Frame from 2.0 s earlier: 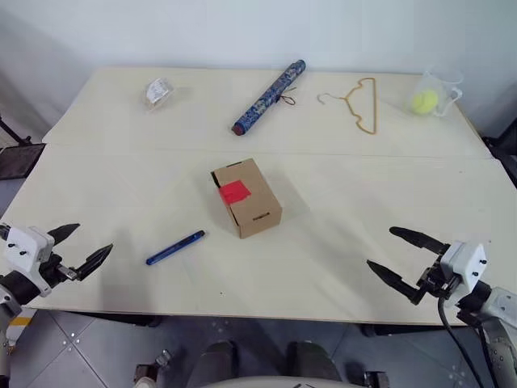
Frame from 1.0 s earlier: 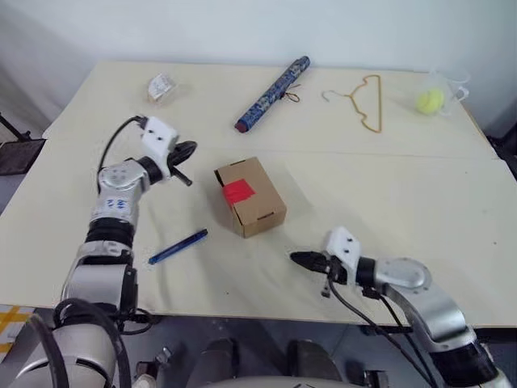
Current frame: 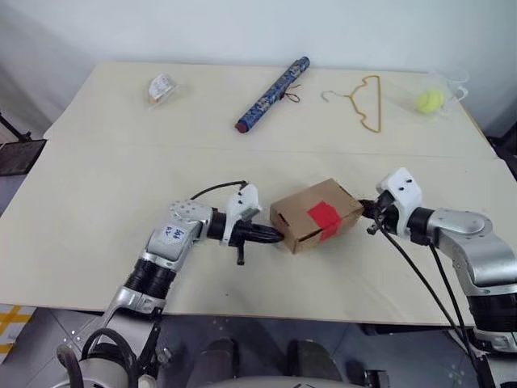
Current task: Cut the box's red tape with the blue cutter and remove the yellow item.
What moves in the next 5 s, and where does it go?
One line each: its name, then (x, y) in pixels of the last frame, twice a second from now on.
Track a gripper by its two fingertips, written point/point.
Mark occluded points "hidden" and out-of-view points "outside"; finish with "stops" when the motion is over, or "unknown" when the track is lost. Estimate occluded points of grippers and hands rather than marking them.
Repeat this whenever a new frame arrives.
cardboard box with red tape: (317, 216) (324, 220) (323, 227) (319, 229) (316, 225) (309, 224) (315, 226) stops
blue cutter: hidden (185, 244) (183, 247) (185, 249) (186, 253) (180, 255) (186, 253) (185, 254) (185, 255) (190, 255) (220, 268)
left gripper: (284, 236)/(282, 238) (272, 162)/(271, 165) (299, 220)/(297, 222) (302, 251)/(301, 253) (260, 228)/(261, 236) (140, 197)/(158, 230) (98, 235)/(115, 266) (173, 237)/(185, 268) (176, 246)/(183, 261) (187, 255)/(188, 261) (216, 267)/(214, 272)
right gripper: (355, 203)/(356, 207) (372, 222)/(372, 226) (344, 232)/(345, 236) (337, 206)/(338, 209) (342, 201)/(342, 212) (338, 213)/(332, 263) (367, 227)/(364, 283) (378, 237)/(375, 292) (376, 240)/(372, 294) (367, 235)/(363, 290) (349, 238)/(345, 285)

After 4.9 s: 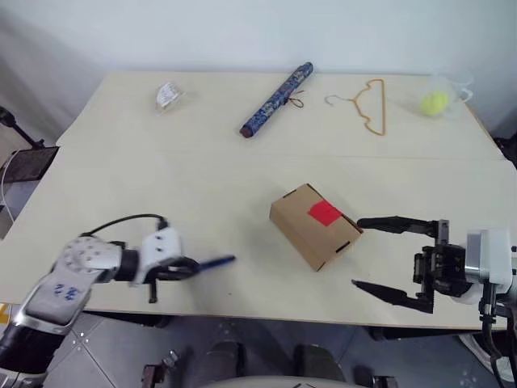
blue cutter: (204, 266) (274, 277) (291, 281) (291, 282) (292, 281) (292, 280) (294, 276) (295, 270) (315, 254) (329, 241) (329, 237)
left gripper: (200, 264)/(198, 270) (269, 275)/(267, 281) (279, 280)/(278, 285) (279, 280)/(278, 285) (279, 279)/(278, 285) (279, 278)/(278, 284) (282, 272)/(280, 279) (285, 264)/(282, 272) (304, 246)/(301, 255) (317, 233)/(314, 241) (322, 229)/(319, 237)
right gripper: (357, 222)/(351, 280) (321, 283)/(321, 296) (306, 281)/(306, 288) (303, 280)/(304, 286) (293, 278)/(294, 284) (284, 276)/(284, 281) (313, 270)/(312, 281) (350, 262)/(347, 280) (366, 252)/(359, 268) (332, 238)/(328, 245) (321, 233)/(319, 238)

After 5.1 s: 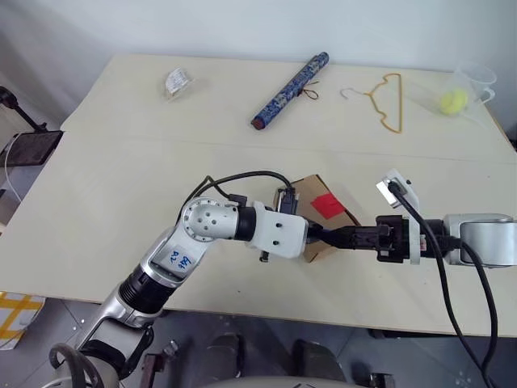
blue cutter: (329, 236) (330, 234) (331, 232) (384, 218) (399, 213) (375, 185) (354, 188) (354, 188) (352, 185) (351, 181) (351, 189)
left gripper: (323, 229)/(320, 237) (315, 224)/(312, 243) (306, 217)/(302, 250) (243, 173)/(247, 192) (295, 195)/(294, 200) (302, 196)/(300, 199) (304, 199)/(302, 202) (304, 201)/(302, 205) stops
right gripper: (321, 232)/(318, 237) (326, 233)/(324, 237) (336, 233)/(334, 238) (404, 225)/(402, 230) (411, 217)/(408, 222) (379, 187)/(377, 192) (355, 188)/(354, 193) (354, 188)/(352, 193) (353, 185)/(351, 190) (351, 181)/(349, 186) (351, 189)/(349, 193)

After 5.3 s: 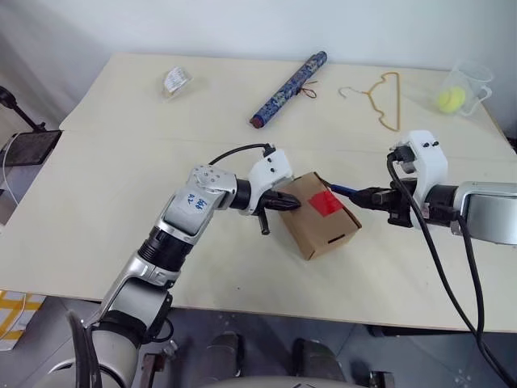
cardboard box with red tape: (317, 215) (318, 216) (322, 217) (326, 221) (328, 224) (329, 226) (327, 225) (322, 224) (315, 225) (303, 228) (290, 230)
blue cutter: (351, 193) (355, 193) (363, 198) (371, 205) (378, 230) (394, 230) (419, 206) (432, 208) (433, 213) stops
left gripper: (301, 204)/(300, 206) (309, 198)/(308, 201) (316, 198)/(314, 201) (319, 201)/(318, 205) (323, 205)/(321, 208) (324, 206)/(322, 209) (306, 208)/(305, 211) (262, 212)/(260, 216) (248, 218)/(246, 221) (253, 222)/(251, 224) (258, 226)/(256, 228)
right gripper: (351, 193)/(349, 198) (356, 193)/(355, 197) (365, 199)/(363, 204) (373, 207)/(372, 212) (380, 232)/(379, 237) (400, 232)/(398, 237) (425, 208)/(422, 213) (437, 211)/(428, 217) (439, 212)/(416, 218) (385, 224)/(372, 229) (332, 235)/(328, 239)

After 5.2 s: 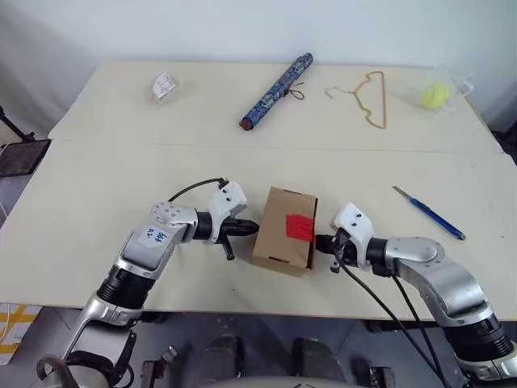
cardboard box with red tape: (285, 231) (293, 231) (293, 232) (293, 232) (294, 232) (294, 232) (294, 232) (294, 232) (296, 232) stops
left gripper: (260, 227)/(258, 230) (262, 232)/(260, 235) (285, 209)/(284, 213) (297, 222)/(296, 226) (297, 222)/(296, 226) (297, 223)/(296, 226) (297, 223)/(295, 226) (296, 224)/(295, 227) (295, 225)/(293, 228) (293, 227)/(291, 230) (292, 228)/(290, 231)
right gripper: (310, 239)/(310, 243) (317, 229)/(317, 233) (346, 203)/(326, 215) (332, 216)/(309, 225) (331, 222)/(315, 227) (332, 222)/(317, 228) (334, 216)/(317, 227) (336, 210)/(317, 226) (349, 211)/(328, 225) (365, 213)/(341, 224) (351, 210)/(344, 213)

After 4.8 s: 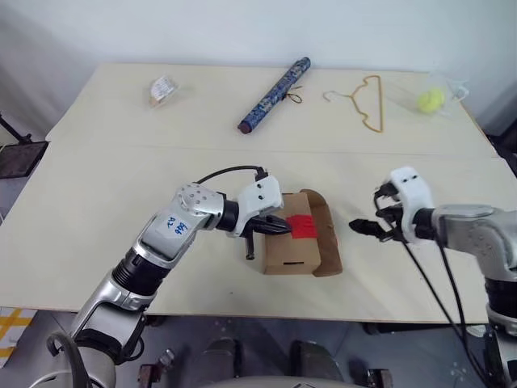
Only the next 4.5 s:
cardboard box with red tape: (300, 233) (300, 233) (296, 233) (291, 232) (286, 232) (284, 233) (294, 233) (335, 212) (355, 195) (347, 192)
blue cutter: (425, 216) (425, 216) (420, 213) (413, 210) (405, 207) (403, 207) (413, 211) (428, 216) stops
left gripper: (292, 228)/(290, 231) (292, 229)/(291, 231) (288, 230)/(286, 233) (285, 231)/(283, 234) (282, 231)/(280, 234) (281, 231)/(279, 234) (290, 230)/(289, 233) (320, 211)/(318, 214) (328, 198)/(327, 201) (315, 205)/(314, 208)
right gripper: (375, 213)/(349, 224) (335, 221)/(332, 224) (324, 226)/(323, 229) (314, 226)/(313, 228) (303, 225)/(301, 227) (297, 232)/(296, 235) (306, 236)/(305, 240) (348, 212)/(347, 216) (366, 191)/(365, 195) (354, 185)/(354, 188)

